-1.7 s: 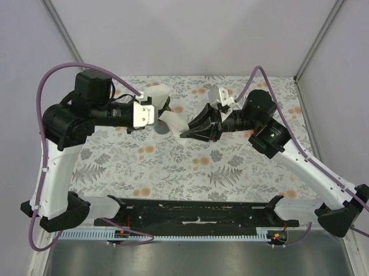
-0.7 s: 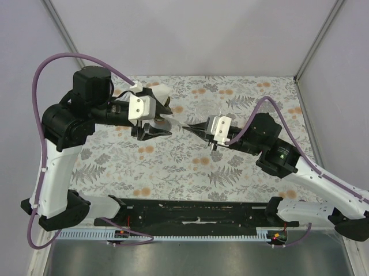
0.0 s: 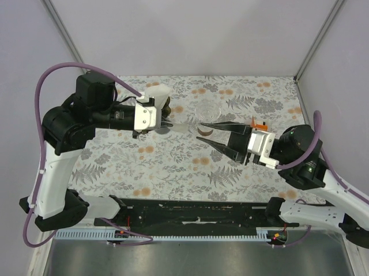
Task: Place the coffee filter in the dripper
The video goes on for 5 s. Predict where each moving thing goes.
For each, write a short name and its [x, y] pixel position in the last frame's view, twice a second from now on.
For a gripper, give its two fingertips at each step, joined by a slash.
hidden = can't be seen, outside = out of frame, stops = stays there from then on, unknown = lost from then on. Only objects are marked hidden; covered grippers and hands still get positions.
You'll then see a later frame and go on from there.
white paper coffee filter: [175, 126] [175, 126] [175, 126] [175, 126] [175, 125] [174, 127] [174, 128] [173, 128] [173, 130] [175, 139] hidden
robot's left gripper: [173, 125]/[173, 125] [173, 124]/[173, 124] [174, 124]/[174, 124] [174, 124]/[174, 124] [174, 124]/[174, 124] [174, 124]/[174, 124] [174, 124]/[174, 124] [174, 124]/[174, 124] [174, 124]/[174, 124] [172, 114]/[176, 129] [176, 133]/[180, 140]
robot's right gripper: [195, 134]/[198, 122] [178, 136]/[181, 124] [179, 129]/[181, 121] [177, 131]/[180, 118] [176, 128]/[177, 123] [175, 125]/[176, 120] [176, 121]/[176, 118] [174, 121]/[174, 118] [175, 118]/[175, 118] [177, 130]/[177, 130] [177, 148]/[177, 148]

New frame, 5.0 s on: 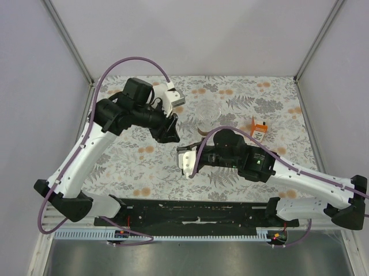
white paper coffee filter: hidden hidden [193, 154] [193, 154] [191, 152] [189, 151] [191, 152] [190, 154] [187, 159] [190, 161] [191, 162]
robot's left gripper: [176, 134]/[180, 140] [162, 125]/[169, 131] [152, 118]/[160, 123] [152, 116]/[160, 122] [153, 116]/[160, 122] [153, 115]/[159, 120] [153, 114]/[159, 120] [153, 114]/[159, 119] [152, 111]/[159, 117] [152, 109]/[158, 114] [151, 108]/[158, 114]
robot's right gripper: [177, 149]/[177, 149] [178, 163]/[178, 148] [189, 169]/[192, 151] [187, 159]/[189, 151] [187, 156]/[187, 156] [182, 141]/[182, 141] [179, 155]/[186, 140] [184, 156]/[188, 142] [185, 153]/[186, 151] [181, 164]/[186, 147] [182, 167]/[188, 153]

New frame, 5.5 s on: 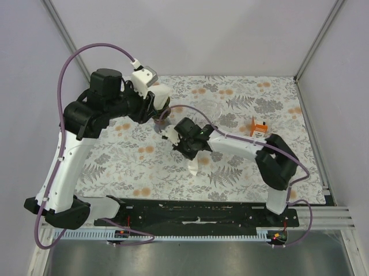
white paper coffee filter: [193, 164] [189, 115] [179, 112] [180, 117] [182, 121] [183, 126] [186, 124] [190, 122] [189, 122] [186, 122] [183, 122]
robot's left gripper: [151, 106]/[157, 112] [160, 112]/[166, 123] [176, 111]/[181, 124] [180, 118]/[180, 118] [177, 123]/[177, 123] [176, 139]/[176, 139] [177, 139]/[177, 139] [175, 130]/[176, 137] [181, 122]/[182, 137] [182, 128]/[182, 128] [177, 131]/[177, 131]
robot's right gripper: [186, 156]/[186, 156] [188, 95]/[188, 95] [177, 93]/[177, 93] [174, 96]/[174, 96] [180, 109]/[193, 85] [195, 131]/[191, 105] [187, 124]/[187, 124] [198, 129]/[198, 129] [193, 135]/[193, 135] [195, 129]/[195, 129] [188, 131]/[185, 117]

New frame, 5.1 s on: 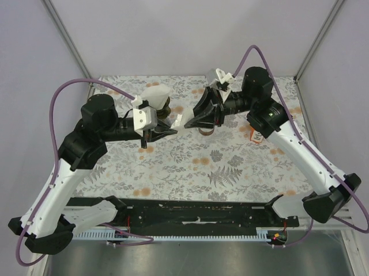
white paper coffee filter: [183, 122] [181, 130] [182, 139] [183, 138] [184, 137] [186, 136] stops
robot's left gripper: [177, 131]/[177, 131] [175, 126]/[176, 141] [177, 142]/[177, 142] [175, 137]/[175, 138] [177, 127]/[177, 141] [187, 130]/[186, 145] [188, 123]/[187, 139] [190, 135]/[190, 140] [183, 142]/[183, 142] [182, 126]/[182, 139] [193, 131]/[193, 133]
robot's right gripper: [185, 125]/[184, 121] [188, 133]/[188, 133] [186, 139]/[186, 139] [191, 130]/[191, 130] [194, 133]/[194, 133] [193, 136]/[193, 136] [194, 137]/[194, 137] [194, 136]/[194, 136] [197, 132]/[197, 132] [198, 134]/[198, 134] [197, 136]/[197, 136]

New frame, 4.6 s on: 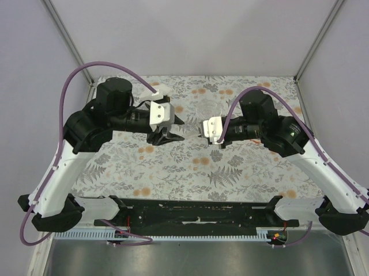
white paper coffee filter: [189, 136] [189, 136] [189, 136] [189, 137] [189, 137] [189, 138] [190, 137] [192, 129] [191, 126] [179, 121] [168, 118]
robot's left gripper: [185, 124]/[185, 138] [193, 132]/[193, 132] [187, 132]/[187, 132] [181, 126]/[181, 135] [185, 134]/[185, 136] [188, 135]/[188, 135] [191, 136]/[191, 140] [187, 123]/[188, 144] [182, 125]/[182, 133] [176, 122]/[176, 122] [157, 120]/[157, 120]
robot's right gripper: [198, 135]/[198, 135] [197, 135]/[197, 135] [195, 132]/[195, 132] [199, 137]/[199, 137] [199, 137]/[199, 137] [198, 138]/[198, 138] [198, 138]/[198, 138] [197, 130]/[197, 130] [197, 129]/[197, 129] [201, 127]/[201, 118] [197, 133]/[199, 110]

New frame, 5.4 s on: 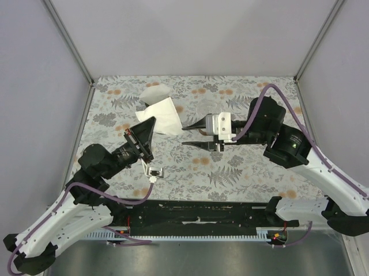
white paper coffee filter: [161, 118] [164, 123] [167, 128] [177, 141] [186, 150] [191, 160] [192, 169] [193, 164] [190, 153] [181, 138] [178, 132]
robot's left gripper: [157, 118]/[157, 118] [160, 123]/[160, 123] [162, 129]/[162, 129] [170, 139]/[170, 139] [170, 156]/[171, 166] [175, 137]/[178, 156] [182, 151]/[184, 169] [187, 166]/[187, 166] [200, 130]/[200, 130] [177, 126]/[177, 126] [178, 136]/[178, 136]
robot's right gripper: [182, 141]/[182, 128] [178, 134]/[182, 115] [174, 131]/[180, 116] [180, 143]/[180, 143] [192, 154]/[192, 154] [196, 152]/[196, 152] [194, 167]/[194, 167] [192, 165]/[192, 158] [222, 152]/[233, 131] [213, 159]/[222, 134] [198, 161]/[205, 136]

